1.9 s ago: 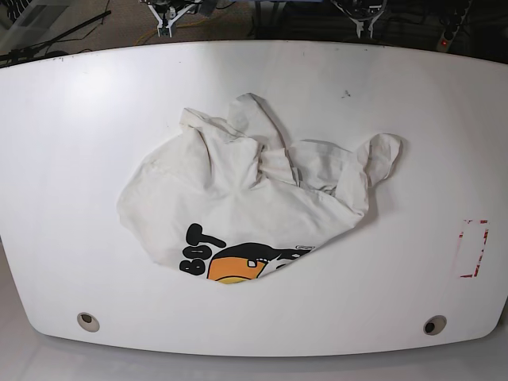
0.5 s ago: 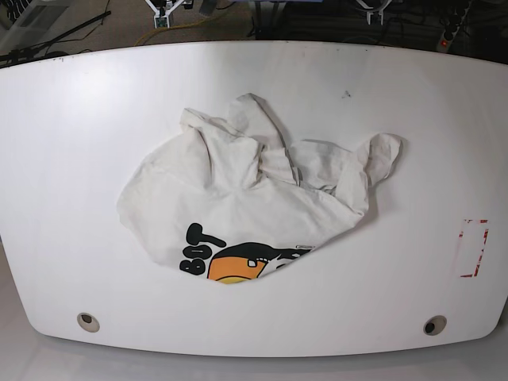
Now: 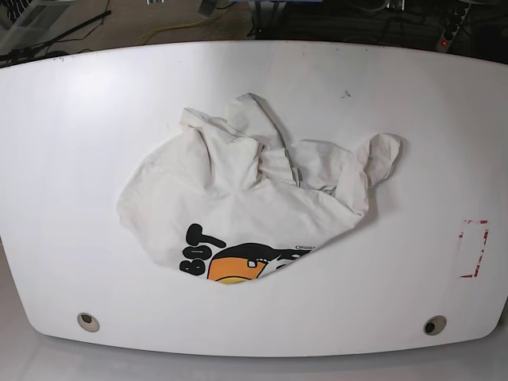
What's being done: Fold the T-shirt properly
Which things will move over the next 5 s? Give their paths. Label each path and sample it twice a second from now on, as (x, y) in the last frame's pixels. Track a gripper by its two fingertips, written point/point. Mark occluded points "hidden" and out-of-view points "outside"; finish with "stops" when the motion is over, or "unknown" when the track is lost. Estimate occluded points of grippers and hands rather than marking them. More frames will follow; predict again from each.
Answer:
robot's left gripper: (407, 1)/outside (431, 9)/(396, 6) (448, 33)/(412, 33) (453, 71)/(407, 70) (458, 90)/(413, 87) (459, 94)/(413, 91) (456, 92)/(411, 92) (455, 106)/(410, 107) (438, 146)/(393, 143) (412, 149)/(374, 146) (405, 156)/(384, 155)
robot's right gripper: outside outside (171, 31)/(155, 33) (180, 91)/(155, 92) (156, 139)/(125, 136) (150, 159)/(124, 150) (161, 173)/(139, 164) (156, 168)/(155, 167) (151, 171)/(150, 170) (152, 167)/(150, 167) (148, 167)/(147, 166)

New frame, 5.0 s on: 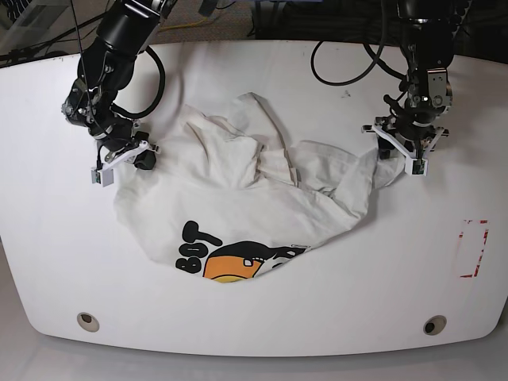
white printed T-shirt: (249, 194) (246, 189) (251, 197) (266, 232) (289, 291) (297, 322) (295, 288) (271, 224) (272, 188) (276, 180) (280, 176)
robot's left gripper: (403, 157)/(386, 156) (397, 155)/(394, 154) (406, 199)/(404, 199) (429, 268)/(427, 268) outside outside outside (464, 183)/(463, 182) (460, 118)/(459, 118) (457, 97)/(456, 97) (461, 93)/(460, 93)
robot's right gripper: (148, 167)/(147, 166) (138, 164)/(137, 164) (117, 216)/(115, 216) (109, 296)/(107, 296) outside outside (84, 316)/(83, 317) (95, 210)/(94, 211) (110, 144)/(108, 144) (125, 118)/(124, 118) (133, 123)/(104, 122)

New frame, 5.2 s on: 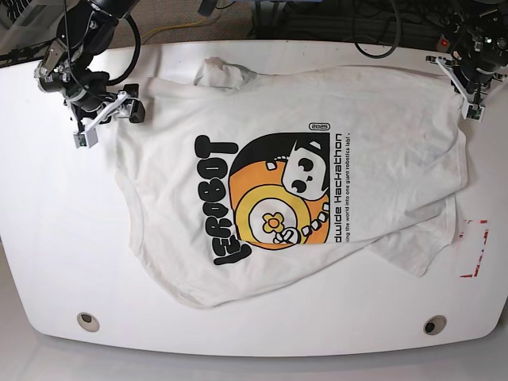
white printed T-shirt: (281, 175) (281, 175) (276, 176) (256, 205) (263, 252) (281, 297) (287, 322) (271, 269) (259, 219) (258, 212) (257, 206)
robot's left gripper: (461, 94)/(460, 93) (460, 95)/(459, 94) (453, 123)/(452, 122) (421, 210)/(420, 210) (468, 310)/(467, 310) outside outside (466, 305)/(465, 305) (442, 186)/(441, 185) (429, 145)/(428, 145) (429, 206)/(428, 205)
robot's right gripper: (137, 120)/(109, 119) (142, 117)/(133, 116) (125, 124)/(123, 124) (91, 205)/(90, 205) (76, 305)/(75, 305) outside outside (65, 277)/(63, 278) (77, 191)/(76, 191) (97, 141)/(95, 141) (107, 193)/(105, 193)

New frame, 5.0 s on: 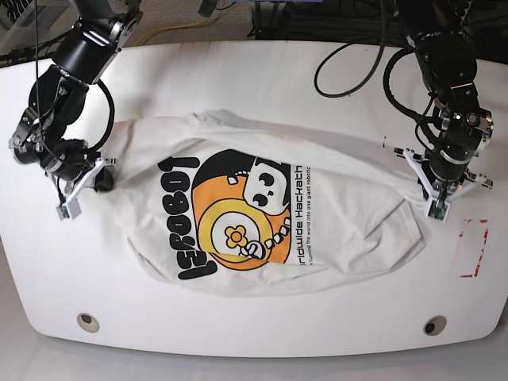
white printed T-shirt: (257, 206) (266, 264) (289, 326) (288, 328) (265, 269) (249, 209) (254, 170) (258, 142) (260, 137) (260, 144) (258, 152)
robot's left gripper: (429, 206)/(428, 205) (451, 308)/(450, 307) outside outside (483, 309)/(482, 308) (441, 200)/(440, 199) (442, 105)/(441, 105) (453, 74)/(452, 74) (459, 60)/(459, 59) (466, 112)/(465, 111) (459, 149)/(458, 149)
robot's right gripper: (107, 193)/(105, 193) (85, 294)/(83, 294) outside outside (56, 281)/(55, 282) (79, 189)/(78, 190) (89, 118)/(88, 119) (100, 70)/(99, 70) (97, 58)/(96, 58) (95, 92)/(93, 92) (99, 125)/(97, 125)

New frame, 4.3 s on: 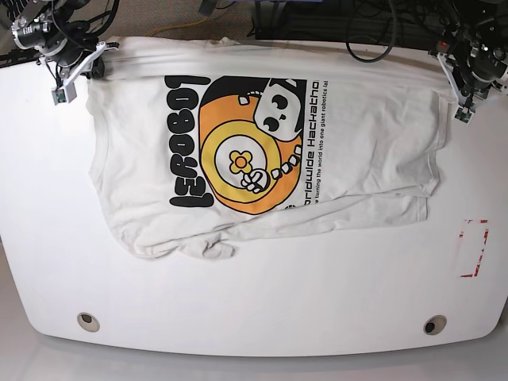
white printed T-shirt: (260, 141) (259, 149) (257, 156) (256, 160) (256, 160) (256, 160) (256, 160) (258, 164) (260, 167) stops
robot's left gripper: (462, 89)/(462, 89) (468, 138)/(467, 137) (456, 156)/(437, 148) (467, 163)/(438, 150) (447, 156)/(418, 139) (447, 153)/(419, 137) (446, 149)/(418, 133) (448, 148)/(420, 132) (450, 148)/(422, 131) (455, 175)/(424, 160) (462, 152)/(431, 137)
robot's right gripper: (95, 75)/(94, 75) (95, 120)/(94, 120) (108, 127)/(82, 124) (132, 83)/(105, 82) (159, 76)/(133, 75) (166, 76)/(156, 77) (157, 85)/(156, 85) (131, 137)/(130, 137) (107, 161)/(90, 162) (107, 121)/(86, 122) (119, 112)/(97, 112)

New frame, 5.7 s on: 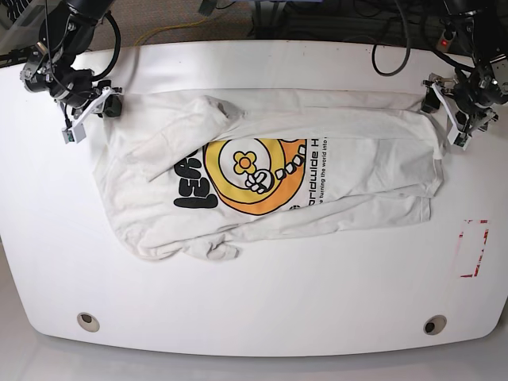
white printed T-shirt: (260, 167) (268, 156) (269, 142) (265, 140) (265, 140) (266, 141) (266, 141) (267, 142) (272, 143) stops
robot's left gripper: (453, 126)/(427, 115) (456, 112)/(448, 108) (464, 94)/(456, 90) (472, 123)/(442, 103) (463, 164)/(433, 144) (452, 151)/(425, 131) (442, 131)/(421, 115) (450, 128)/(447, 126) (473, 135)/(461, 129) (503, 166)/(477, 154) (460, 125)/(434, 108)
robot's right gripper: (116, 113)/(110, 113) (111, 103)/(109, 103) (109, 87)/(107, 88) (108, 87)/(105, 88) (109, 89)/(107, 90) (112, 92)/(109, 92) (112, 92)/(109, 92) (112, 92)/(109, 92) (115, 92)/(112, 92) (114, 98)/(110, 99) (136, 114)/(112, 118)

